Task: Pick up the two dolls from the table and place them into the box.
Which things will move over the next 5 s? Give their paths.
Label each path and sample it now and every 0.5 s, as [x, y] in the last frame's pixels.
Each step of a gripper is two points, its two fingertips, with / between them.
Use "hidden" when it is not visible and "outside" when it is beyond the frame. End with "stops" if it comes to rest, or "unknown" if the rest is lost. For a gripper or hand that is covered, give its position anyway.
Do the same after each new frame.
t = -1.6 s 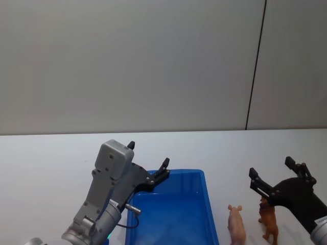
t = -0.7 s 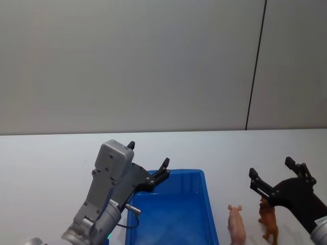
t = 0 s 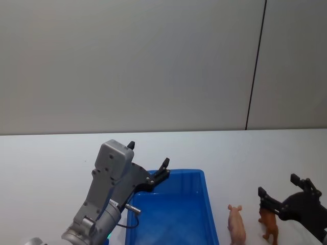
brown toy lion: [268, 220] [268, 220] [268, 220] [266, 218] [264, 209] [246, 192] [218, 174] [174, 217] [159, 231] stops
robot's right gripper: [261, 191]/[291, 178] [263, 212]/[291, 198] [255, 227]/[282, 213] [255, 233]/[275, 223] [264, 225]/[271, 221] [255, 199]/[263, 195] [223, 183]/[231, 178] [183, 194]/[194, 184] [176, 199]/[197, 180] [202, 205]/[227, 185] [219, 218]/[245, 199]

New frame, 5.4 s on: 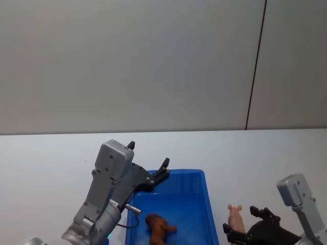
pink toy pig: [237, 226] [237, 226] [238, 224] [243, 208] [237, 184] [206, 178] [183, 208] [180, 216] stops
robot's left gripper: [133, 142]/[166, 158] [133, 142]/[166, 158] [133, 142]/[166, 158] [133, 142]/[166, 158] [133, 142]/[166, 158] [133, 142]/[166, 158] [133, 142]/[166, 158] [133, 142]/[166, 158] [133, 142]/[166, 158] [121, 151]/[155, 166] [92, 177]/[127, 189]
robot's right gripper: [225, 227]/[250, 210] [225, 237]/[250, 221] [227, 236]/[242, 227] [237, 222]/[247, 217] [233, 197]/[243, 190] [204, 189]/[213, 182] [176, 195]/[192, 181] [187, 194]/[210, 174] [213, 197]/[236, 177] [221, 198]/[244, 178] [223, 199]/[247, 179]

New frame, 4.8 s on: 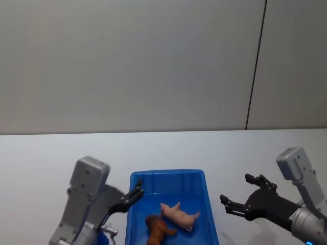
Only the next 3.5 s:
blue toy duck: [98, 239] [98, 239] [98, 239] [98, 239] [97, 239] [95, 238] [92, 222] [115, 186]
robot's left gripper: [105, 165]/[139, 178] [79, 196]/[114, 205] [69, 218]/[104, 227] [69, 230]/[102, 240] [76, 230]/[107, 242] [85, 235]/[104, 244] [85, 221]/[100, 228] [107, 185]/[119, 192]

